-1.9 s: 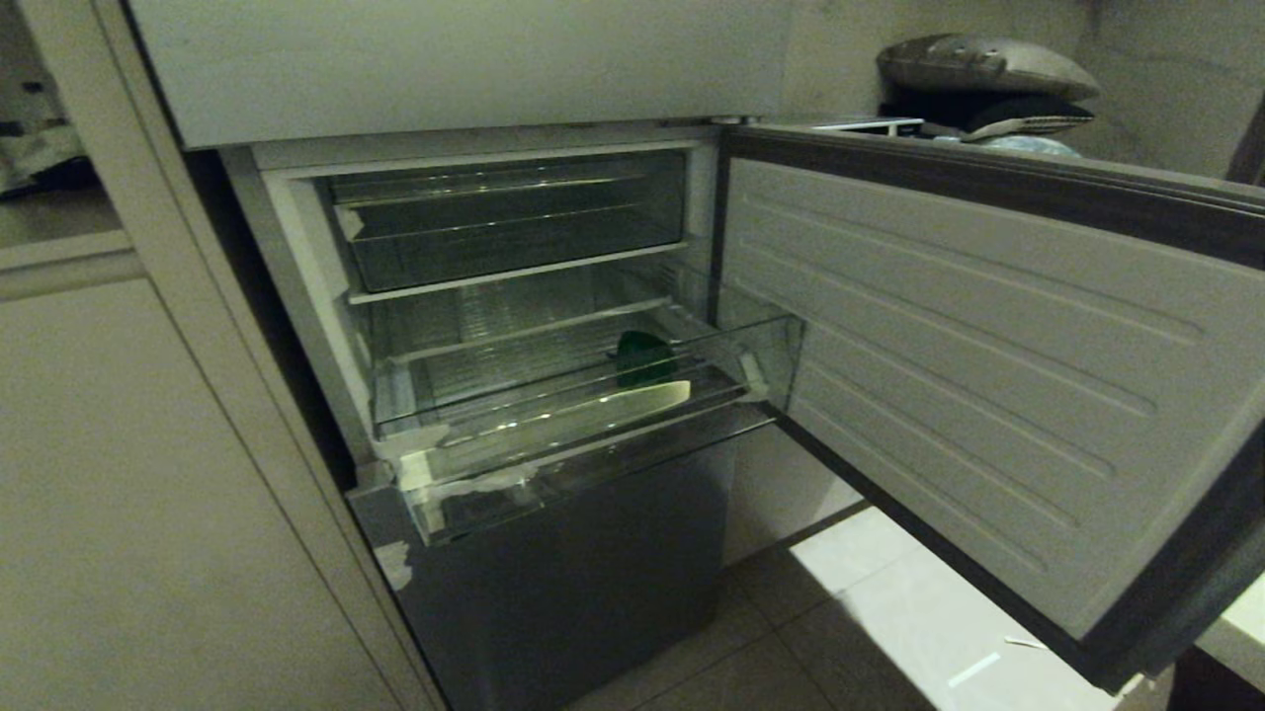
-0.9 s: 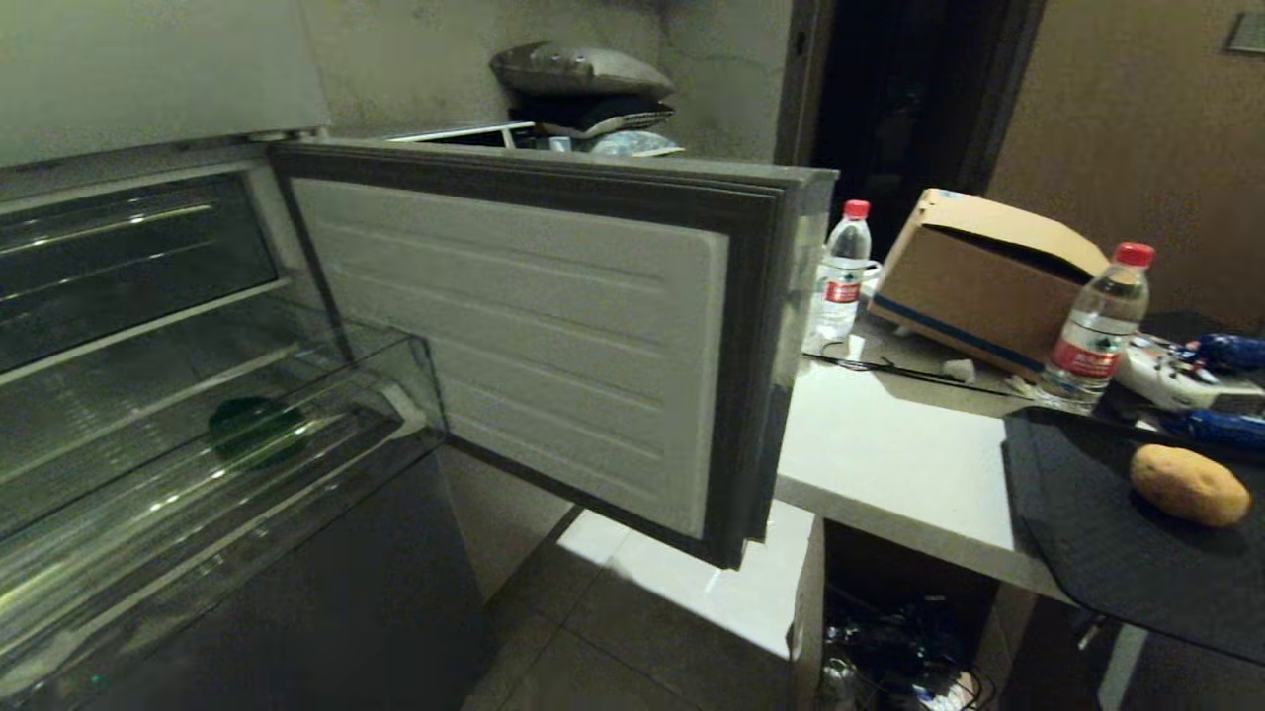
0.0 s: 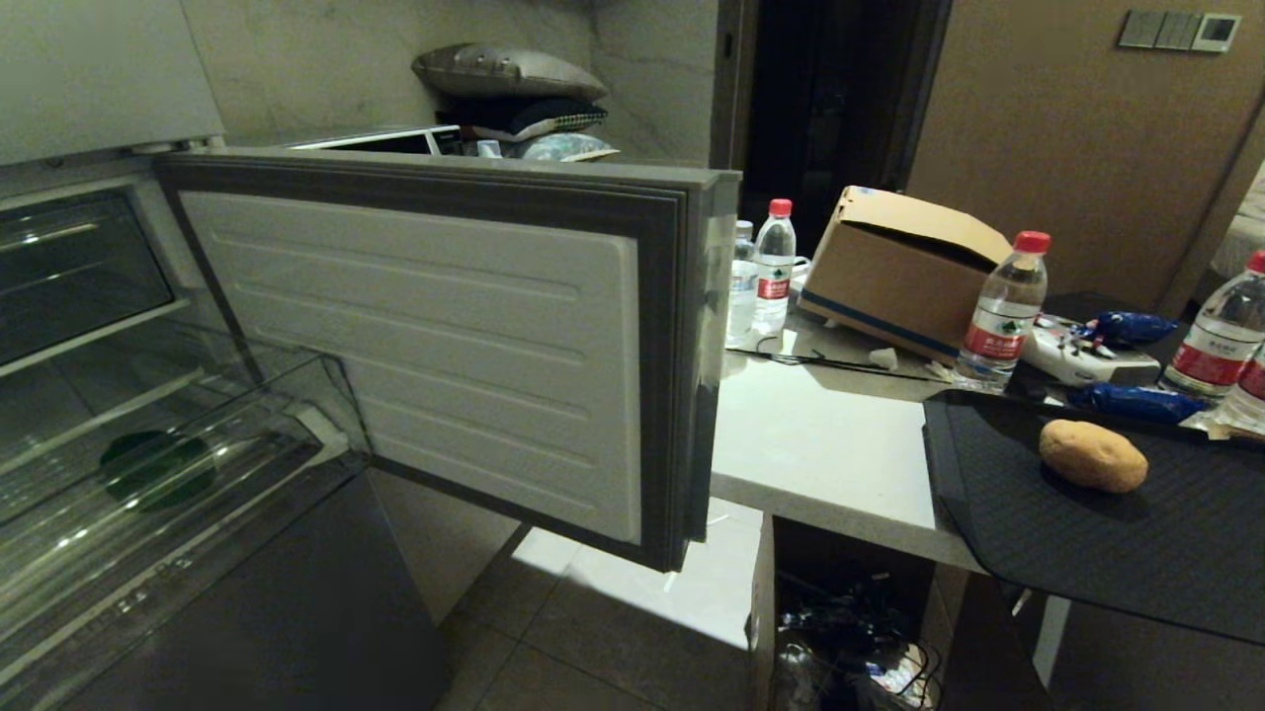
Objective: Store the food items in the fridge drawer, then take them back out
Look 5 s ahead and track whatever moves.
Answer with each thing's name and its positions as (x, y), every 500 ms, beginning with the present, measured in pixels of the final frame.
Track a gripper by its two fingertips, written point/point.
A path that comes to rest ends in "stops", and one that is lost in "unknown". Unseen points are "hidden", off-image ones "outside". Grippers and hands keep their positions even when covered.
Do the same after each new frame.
robot's right gripper: outside (1186, 537)/(1239, 538) (1106, 446)/(1202, 463) (1091, 397)/(1197, 419) (1056, 381)/(1159, 402) (1015, 390)/(1109, 408) (993, 402)/(1083, 417) (997, 406)/(1087, 423) (1003, 400)/(1096, 416) (1011, 394)/(1106, 410) (1021, 408)/(1118, 426)

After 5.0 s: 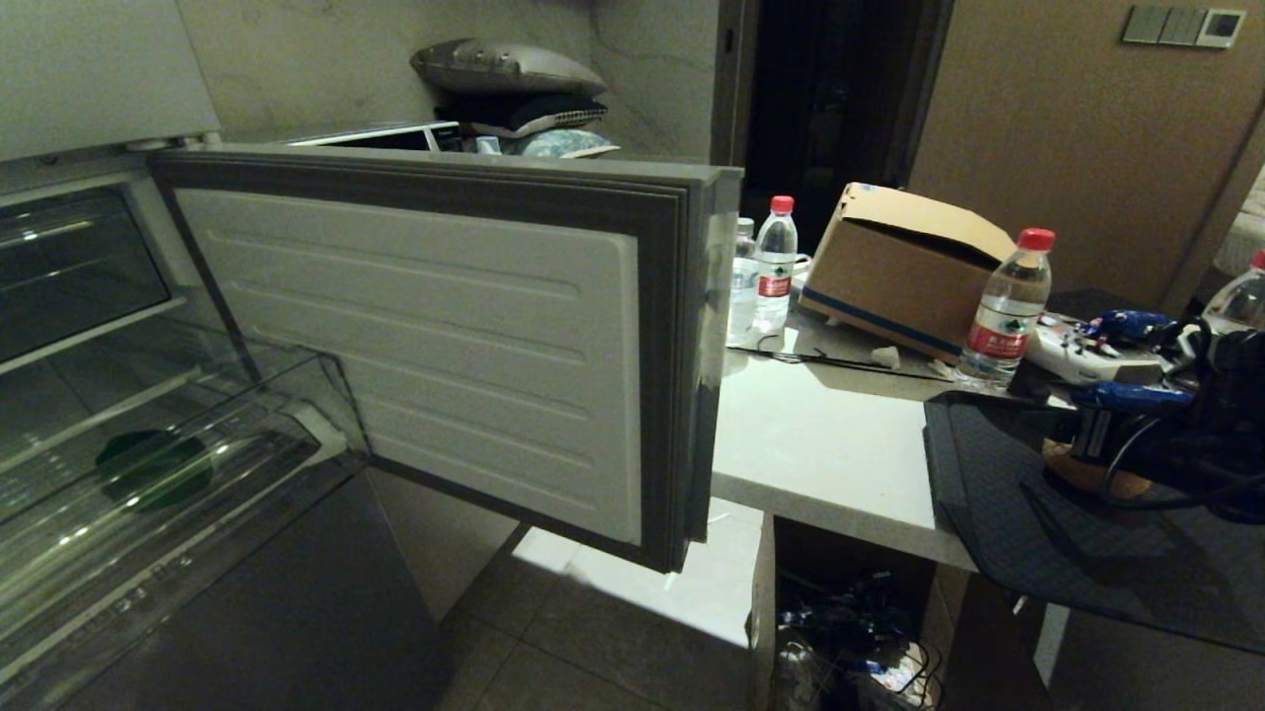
potato: (1097, 464) (1099, 452) (1100, 442) (1097, 441) (1109, 452) (1107, 458) (1105, 457) (1130, 444) hidden hidden hidden
robot's right gripper: (1021, 408)/(1118, 426) (1029, 424)/(1128, 443) (1027, 432)/(1124, 453) (1034, 428)/(1131, 448) (1038, 415)/(1135, 435) (1032, 413)/(1128, 433) (1040, 416)/(1100, 428) (1055, 419)/(1116, 431) (1148, 539)/(1226, 538) outside outside

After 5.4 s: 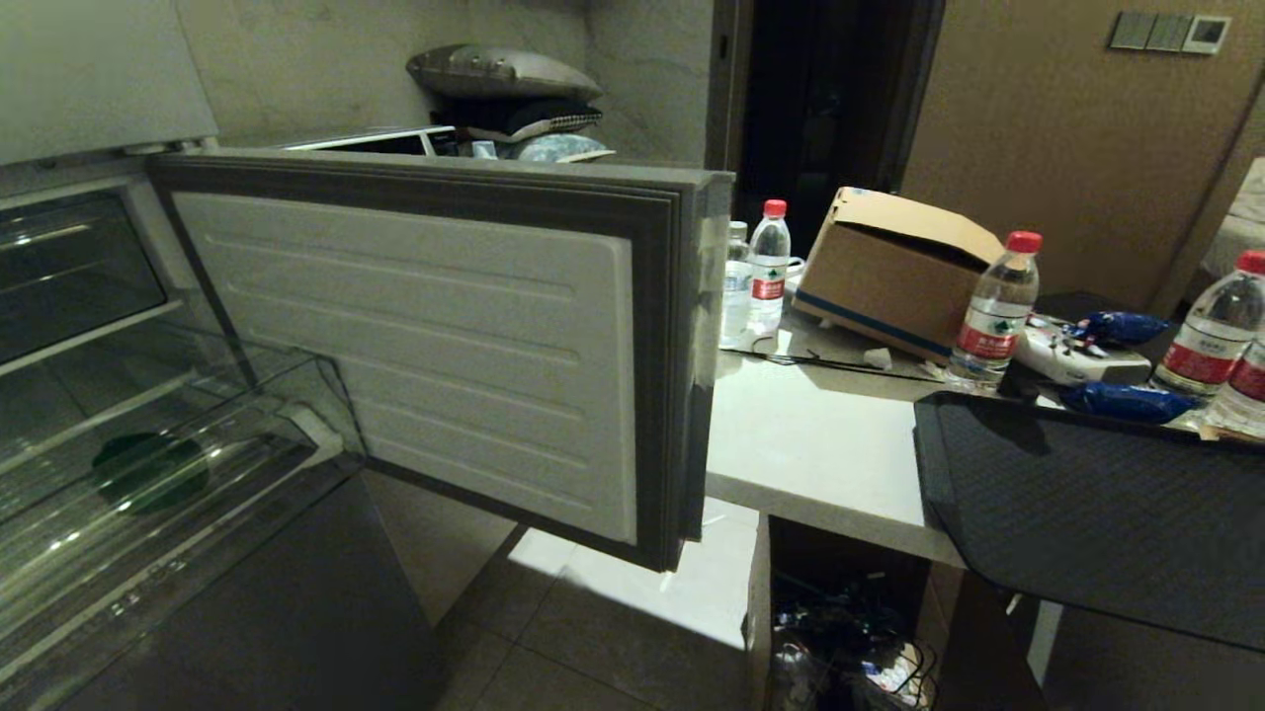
potato: hidden hidden hidden hidden hidden hidden (1221, 342) (1111, 322) (927, 288) (814, 349) (789, 355)
clear plastic fridge drawer: (65, 515) (230, 462) (449, 419) (656, 399) (797, 396) (852, 400) (907, 403) (929, 405) stops
green bell pepper: (150, 472) (356, 403) (547, 372) (722, 367) (850, 375) (903, 384) (957, 393) (978, 397) stops
gray fridge door: (445, 354) (654, 337) (877, 354) (1075, 381) (1197, 401) (1216, 405) (1234, 409) stops
robot's right gripper: outside outside outside outside outside outside (1259, 412)/outside (963, 247)/(1013, 253) (872, 266)/(924, 270) (851, 273)/(918, 279) (955, 303)/(994, 306)

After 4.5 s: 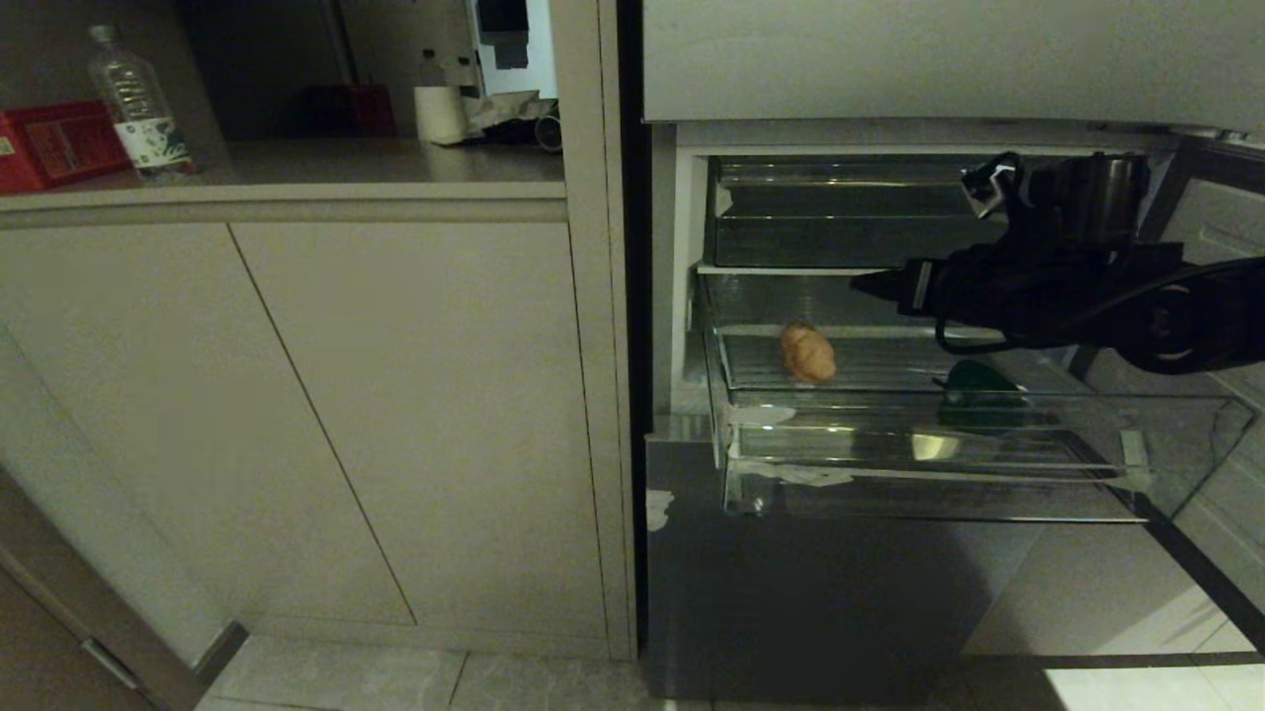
potato: (806, 354) (788, 355) (769, 356) (757, 357) (751, 340) (744, 319) (739, 302) stops
clear plastic fridge drawer: (929, 405) (929, 405) (929, 405) (929, 405) (915, 381) (900, 355) (888, 334) (882, 327) stops
green bell pepper: (978, 397) (978, 397) (978, 397) (978, 397) (961, 375) (930, 345) (905, 320) (896, 313) (887, 308) stops
robot's right gripper: (853, 273)/(921, 278) (968, 313)/(1002, 315) (1042, 421)/(1044, 421) (989, 430)/(991, 430) (938, 388)/(940, 388) (858, 337)/(860, 337) (826, 326)/(827, 326) (817, 316)/(818, 316) (811, 311)/(813, 311) (819, 346)/(821, 346) (828, 358)/(830, 359)

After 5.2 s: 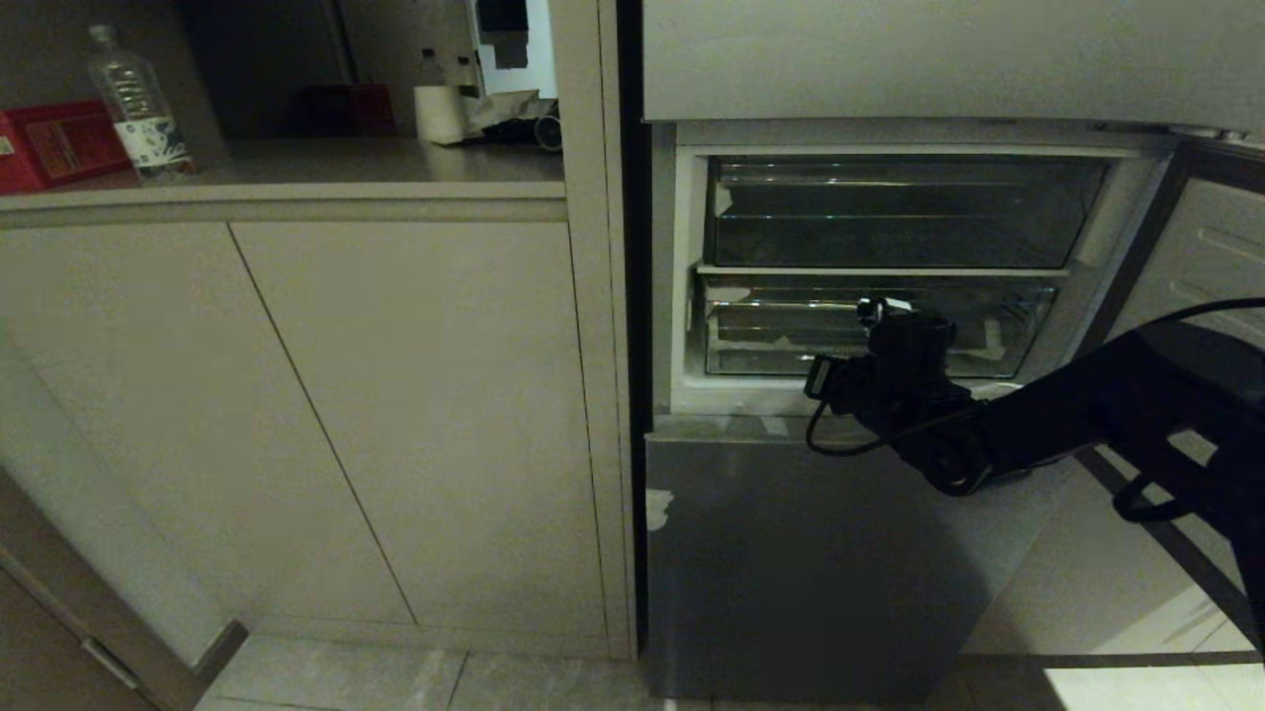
potato: (735, 298) (735, 296) (735, 294) (735, 294) (735, 294) (735, 294) (735, 294) (682, 297) (525, 307) (347, 331) (310, 338)
clear plastic fridge drawer: (876, 320) (873, 318) (872, 318) (872, 318) (872, 318) (872, 318) (872, 318) (809, 318) (644, 321) (457, 338) (415, 344)
green bell pepper: (885, 306) (883, 306) (883, 304) (883, 304) (883, 304) (883, 304) (883, 304) (829, 303) (679, 301) (513, 309) (478, 312)
gray fridge door: (1241, 411) (1241, 411) (1241, 411) (1241, 411) (1241, 411) (1241, 411) (1241, 411) (1212, 403) (1096, 384) (933, 357) (891, 352)
robot's right gripper: (823, 356)/(825, 356) (819, 352)/(820, 352) (828, 346)/(830, 346) (891, 367)/(893, 367) (1119, 487)/(1121, 487) outside outside stops

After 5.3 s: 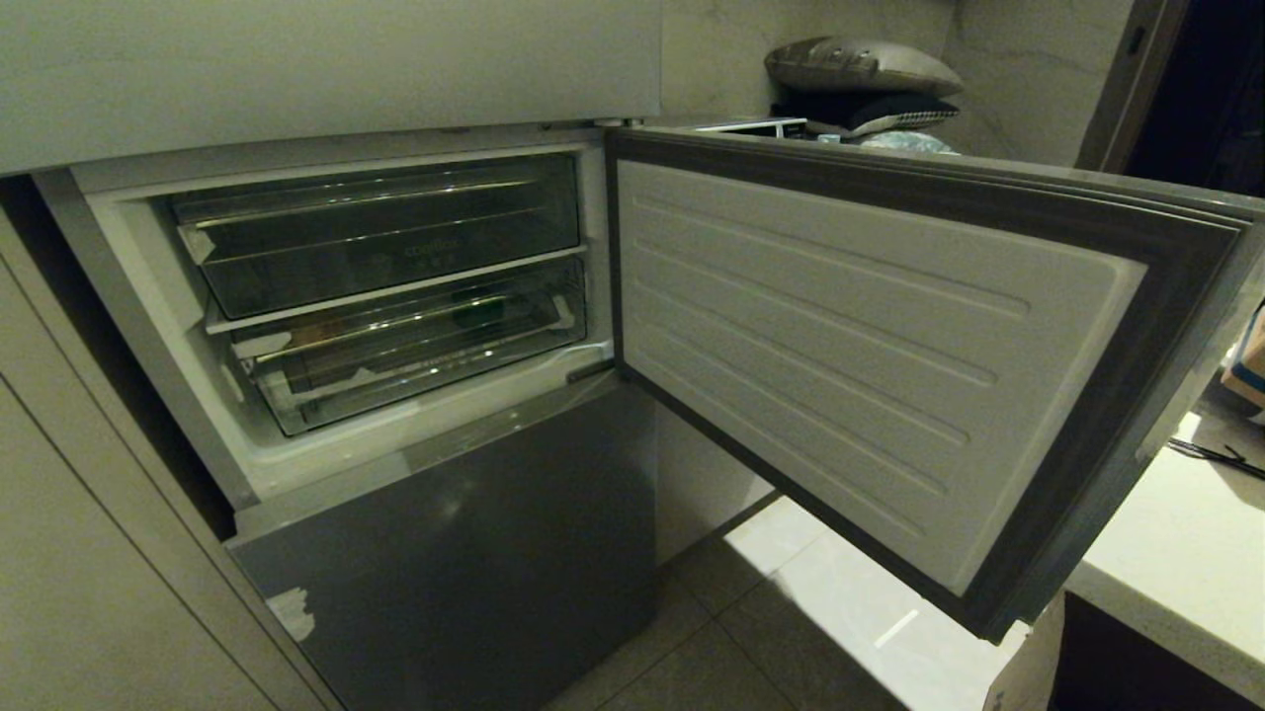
potato: (308, 338) (323, 347) (344, 367) stops
clear plastic fridge drawer: (413, 344) (424, 353) (439, 375) stops
green bell pepper: (476, 312) (483, 324) (492, 350) stops
gray fridge door: (888, 352) (877, 364) (850, 391) (850, 391) (850, 391) (850, 391) (850, 391) (849, 392) (844, 396) (827, 408) (795, 431)
robot's right gripper: outside outside outside outside outside outside (1170, 347)/(1172, 347) (1114, 343)/(1116, 343) (1085, 356)/(1087, 356) (1078, 397)/(1080, 397) (1021, 417)/(1022, 417)

